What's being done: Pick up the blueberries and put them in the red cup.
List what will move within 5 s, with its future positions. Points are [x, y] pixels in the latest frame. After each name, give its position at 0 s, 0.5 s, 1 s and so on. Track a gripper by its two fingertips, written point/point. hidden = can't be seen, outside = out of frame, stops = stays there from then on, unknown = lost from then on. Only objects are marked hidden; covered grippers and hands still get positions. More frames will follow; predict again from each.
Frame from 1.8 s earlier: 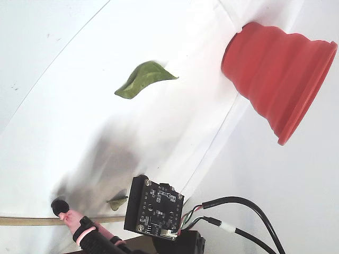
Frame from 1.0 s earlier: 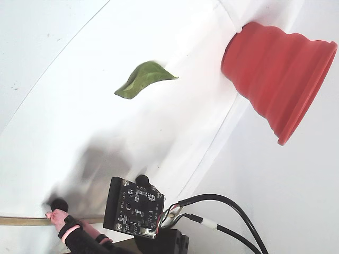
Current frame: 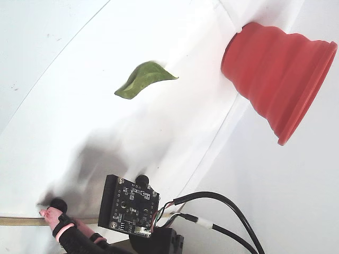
dark blueberry: [58, 206] [60, 206] [61, 205] [62, 205] [73, 207] [90, 211] [107, 215] [141, 204] [182, 189] [229, 171] [272, 156]
pink-tipped black gripper: [43, 212]/[69, 219] [42, 208]/[67, 214] [42, 203]/[65, 209] [42, 203]/[65, 208] [52, 206]/[75, 209] [69, 210]/[92, 213] [86, 214]/[109, 216] [120, 204]/[144, 206] [161, 189]/[185, 193] [210, 170]/[223, 178] [257, 153]/[264, 166]

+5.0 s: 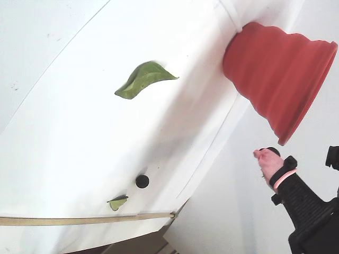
dark blueberry: [272, 156] [319, 143] hidden hidden hidden hidden hidden hidden hidden hidden hidden
pink-tipped black gripper: [257, 153]/[264, 166] [312, 139]/[311, 153] [314, 131]/[313, 148] [317, 124]/[315, 143] [299, 143]/[299, 162] [277, 169]/[277, 187] [254, 195]/[256, 212] [235, 206]/[237, 224] [216, 214]/[218, 231] [200, 219]/[201, 236] [192, 211]/[190, 230]

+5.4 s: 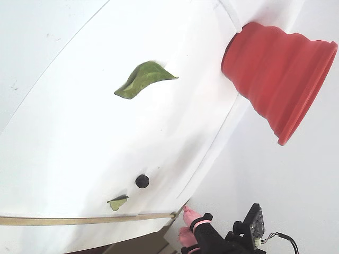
dark blueberry: [142, 182] [142, 182] [142, 182] [142, 182] [142, 182] [142, 182] [142, 185] [143, 185] [144, 184] [148, 183] [152, 183]
pink-tipped black gripper: [186, 208]/[181, 229] [182, 196]/[174, 217] [167, 187]/[161, 210] [160, 178]/[154, 201] [155, 174]/[149, 197] [149, 172]/[143, 195] [143, 172]/[138, 194] [141, 173]/[137, 192] [141, 173]/[137, 191] [144, 172]/[140, 190] [148, 171]/[145, 189]

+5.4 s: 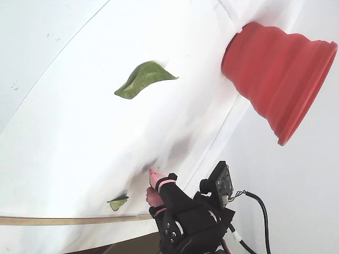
dark blueberry: [156, 183] [163, 188] [177, 187] [196, 179] [217, 170] [242, 161] [265, 152] [287, 147] [301, 142] [312, 132] [312, 116]
pink-tipped black gripper: [151, 171]/[149, 188] [158, 177]/[157, 194] [172, 175]/[171, 192] [190, 167]/[190, 184] [211, 158]/[211, 175] [237, 149]/[235, 167] [261, 141]/[259, 159] [284, 136]/[281, 154] [302, 132]/[296, 150] [318, 126]/[311, 145] [326, 116]/[319, 138]

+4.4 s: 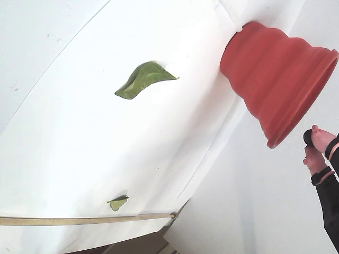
dark blueberry: [311, 138] [312, 116] hidden hidden hidden hidden hidden hidden hidden hidden hidden
pink-tipped black gripper: [315, 128]/[309, 148] [326, 117]/[319, 138] [329, 119]/[320, 144] [333, 138]/[322, 163] [338, 172]/[332, 194] [338, 204]/[338, 223] outside outside outside outside outside

